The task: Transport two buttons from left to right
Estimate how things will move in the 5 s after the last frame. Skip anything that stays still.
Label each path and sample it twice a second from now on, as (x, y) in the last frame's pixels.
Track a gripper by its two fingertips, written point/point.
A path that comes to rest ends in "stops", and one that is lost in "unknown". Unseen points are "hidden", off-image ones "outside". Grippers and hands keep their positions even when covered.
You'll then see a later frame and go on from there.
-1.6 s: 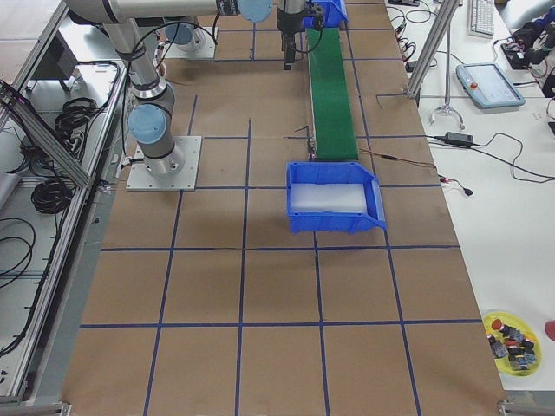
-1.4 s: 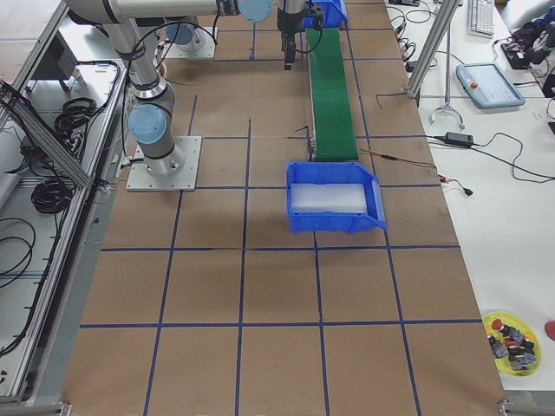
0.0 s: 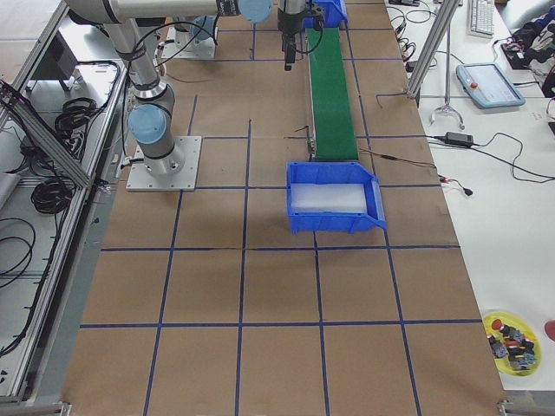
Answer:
robot's left gripper: outside outside outside outside outside/(297, 5) outside/(298, 8) (298, 4)/(299, 12) (299, 6)/(299, 14) (300, 9)/(300, 14) outside/(304, 1) outside

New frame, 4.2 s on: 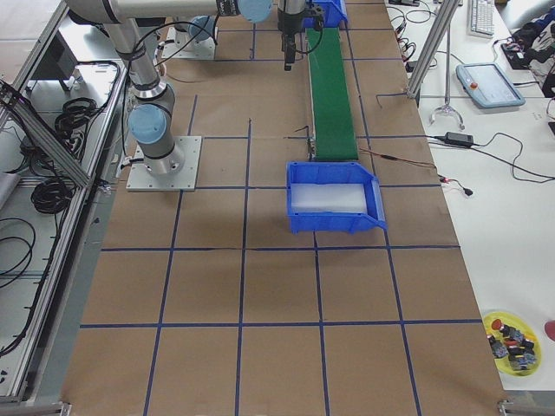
yellow-capped push button: hidden hidden hidden hidden hidden (325, 39) (325, 41) (324, 45) (325, 48) (325, 51) (325, 54)
robot's left gripper: (301, 8)/(301, 12) outside outside outside (332, 27)/(331, 31) (327, 38)/(327, 43) (325, 38)/(325, 44) (329, 25)/(328, 37) (328, 3)/(328, 15) outside outside

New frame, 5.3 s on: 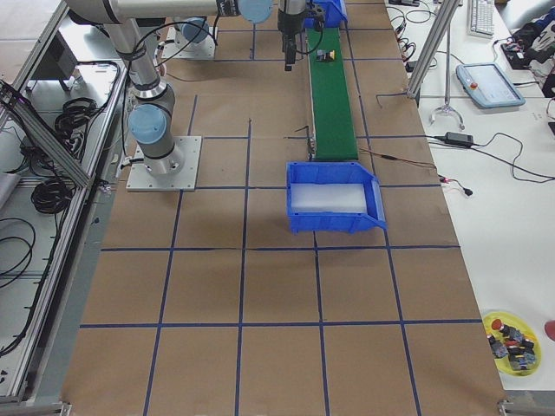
yellow-capped push button: (325, 56) (326, 60) (327, 63) (327, 67) (327, 70) (328, 73) (328, 77) (329, 79) (329, 82) (329, 85) (330, 89)
robot's left gripper: outside outside outside/(319, 0) (317, 1)/(317, 10) (317, 6)/(317, 15) (318, 9)/(318, 13) outside/(320, 2) outside outside outside (330, 11)/(330, 15)
robot's right gripper: (286, 53)/(288, 71) (285, 54)/(288, 71) (285, 53)/(288, 71) (285, 54)/(288, 71) (286, 54)/(288, 71) (286, 54)/(288, 71) (286, 54)/(288, 71) (286, 54)/(289, 71) (294, 54)/(297, 71) (314, 64)/(318, 81) (317, 67)/(320, 85)

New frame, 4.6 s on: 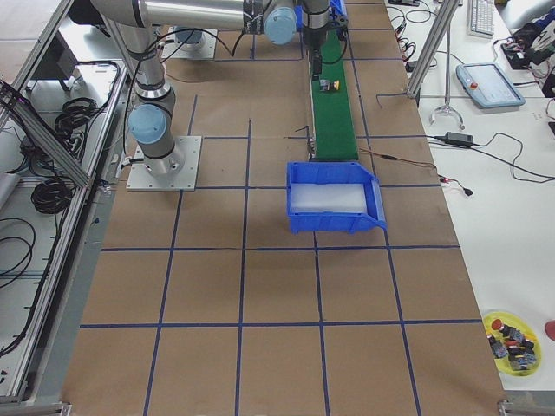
yellow-capped push button: (330, 86) (330, 89) (330, 93) (330, 97) (331, 100) (332, 104) (332, 107) (332, 110) (333, 115) (335, 118) (339, 121)
robot's left gripper: outside/(330, 4) (330, 13)/(330, 18) (330, 27)/(330, 32) (327, 35)/(328, 40) (327, 31)/(328, 40) (327, 16)/(328, 27) outside/(318, 5) outside outside stops
robot's right gripper: (316, 65)/(319, 83) (317, 69)/(320, 86) (320, 77)/(323, 94) (319, 81)/(321, 99) (319, 87)/(321, 105) (332, 89)/(332, 107) (338, 93)/(339, 111) (337, 98)/(337, 116) (333, 107)/(334, 124) (332, 115)/(332, 126) (341, 117)/(341, 125)

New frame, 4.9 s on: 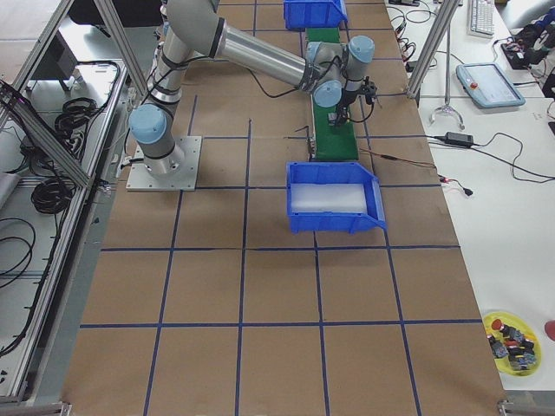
yellow-capped push button: (338, 119) (345, 134) (342, 153) (332, 176) (322, 194) (315, 196) (309, 198) stops
red-capped push button: hidden hidden hidden hidden (330, 67) (330, 70) (331, 74) (331, 78) (332, 82) (332, 86) (333, 90)
robot's right gripper: (338, 117)/(339, 126) (348, 124)/(348, 133) (338, 160)/(338, 171) (327, 185)/(327, 196) (319, 196)/(320, 206) (309, 195)/(309, 206) (311, 189)/(312, 210) (320, 172)/(320, 196) (334, 133)/(333, 156) (336, 82)/(337, 101) (330, 71)/(332, 88)

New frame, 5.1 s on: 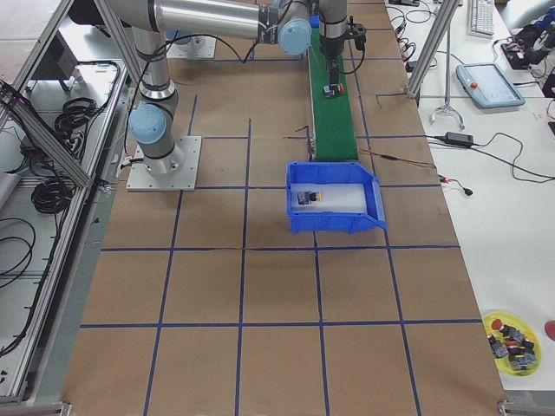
red-capped push button: (333, 90) (334, 93) (334, 97) (335, 101) (335, 106) (335, 110) (337, 113) (342, 113) (348, 112) (346, 145) (344, 175)
robot's right gripper: (330, 71)/(333, 89) (331, 78)/(333, 96) (332, 84)/(335, 101) (336, 88)/(338, 106) (337, 92)/(339, 111) (336, 100)/(338, 119) (334, 108)/(335, 126) (336, 114)/(337, 123) (347, 113)/(347, 121) (349, 148)/(349, 158) (342, 179)/(342, 189)

